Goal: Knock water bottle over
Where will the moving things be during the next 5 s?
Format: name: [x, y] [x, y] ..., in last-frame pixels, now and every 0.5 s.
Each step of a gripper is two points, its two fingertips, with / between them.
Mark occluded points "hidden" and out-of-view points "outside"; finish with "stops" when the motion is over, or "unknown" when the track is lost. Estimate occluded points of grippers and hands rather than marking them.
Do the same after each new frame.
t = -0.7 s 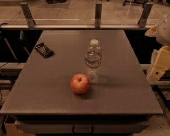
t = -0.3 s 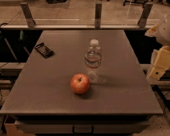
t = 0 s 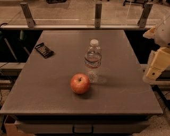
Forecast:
clear plastic water bottle: [93, 62] [93, 62] [93, 62] [93, 61] [92, 59] [91, 48] [90, 43] [89, 45] [91, 53] [92, 57] [93, 57]
robot gripper with yellow fingers: [146, 80]/[144, 36] [128, 81]/[129, 39] [111, 82]/[115, 43] [97, 78]/[102, 46] [88, 67]/[94, 48] [87, 53]/[93, 40] [87, 49]/[92, 35] [87, 51]/[90, 37] [90, 58]/[91, 45] [92, 63]/[92, 50] [94, 66]/[94, 45]

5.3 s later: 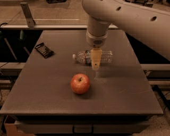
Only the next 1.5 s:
clear plastic water bottle: [93, 57] [93, 51] [93, 45] [92, 41]
robot gripper with yellow fingers: [96, 70]/[95, 40] [103, 65]/[98, 34] [113, 60]/[107, 30] [117, 56]/[111, 26]

